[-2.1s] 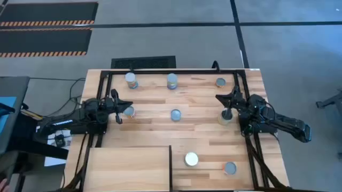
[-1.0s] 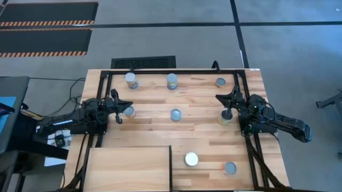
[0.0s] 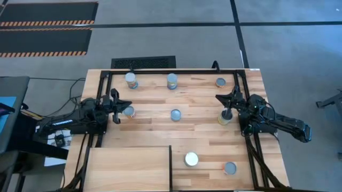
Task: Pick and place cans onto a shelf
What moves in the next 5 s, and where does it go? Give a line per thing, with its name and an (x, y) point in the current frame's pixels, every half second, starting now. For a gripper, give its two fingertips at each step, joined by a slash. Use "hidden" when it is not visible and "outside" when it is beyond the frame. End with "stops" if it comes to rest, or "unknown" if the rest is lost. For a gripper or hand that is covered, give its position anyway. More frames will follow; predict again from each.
robot's left gripper: (133, 103)/(133, 103) (141, 102)/(141, 102) (141, 93)/(141, 93) (132, 83)/(133, 85) (131, 79)/(133, 84) (129, 77)/(131, 82) stops

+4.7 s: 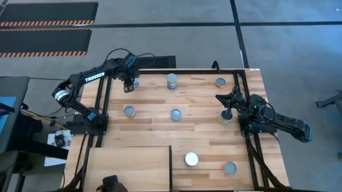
robot's left gripper: (130, 78)/(131, 83) (130, 78)/(130, 80) (129, 79)/(129, 79) (131, 70)/(131, 70) (129, 65)/(130, 67) (128, 66)/(129, 68) (128, 67)/(129, 69) (129, 67)/(130, 70) (131, 71)/(131, 71) (132, 74)/(132, 74) (131, 76)/(131, 76)

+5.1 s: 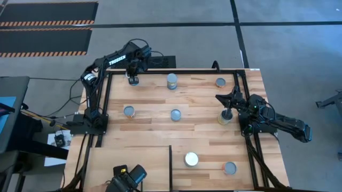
robot's left gripper: (131, 77)/(131, 77) (129, 75)/(129, 75) (125, 81)/(125, 81) (122, 66)/(122, 66) (129, 64)/(129, 64) (132, 67)/(132, 67) (137, 70)/(137, 70) (129, 72)/(129, 72) (125, 77)/(125, 77) stops

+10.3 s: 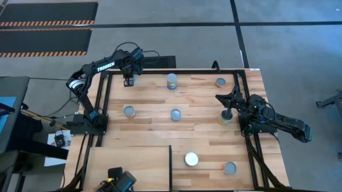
tall can with blue label: (129, 75) (132, 84) (138, 90) (142, 95) (144, 99) (147, 103) (147, 104) (147, 105) (146, 106) (147, 107) (142, 118)
robot's left gripper: (129, 76)/(129, 76) (128, 83)/(128, 83) (135, 90)/(135, 90) (139, 94)/(139, 94) (141, 99)/(141, 99) (144, 101)/(144, 101) (146, 104)/(146, 105) (147, 102)/(146, 106) (147, 105)/(146, 106) (149, 104)/(149, 104) (141, 122)/(141, 122)

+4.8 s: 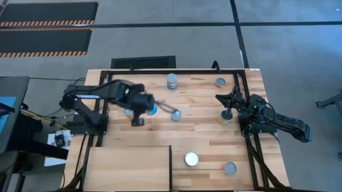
tall can with blue label: (149, 107) (133, 136) (114, 148) (97, 150) (98, 154) (100, 157) (104, 155) stops
robot's left gripper: (145, 108)/(145, 108) (131, 142)/(131, 142) (109, 157)/(109, 157) (95, 165)/(95, 165) (96, 165)/(96, 165) (100, 162)/(100, 164) (104, 158)/(103, 160) (106, 150)/(106, 152) (134, 135)/(134, 135) (155, 113)/(155, 113) (152, 100)/(152, 100)

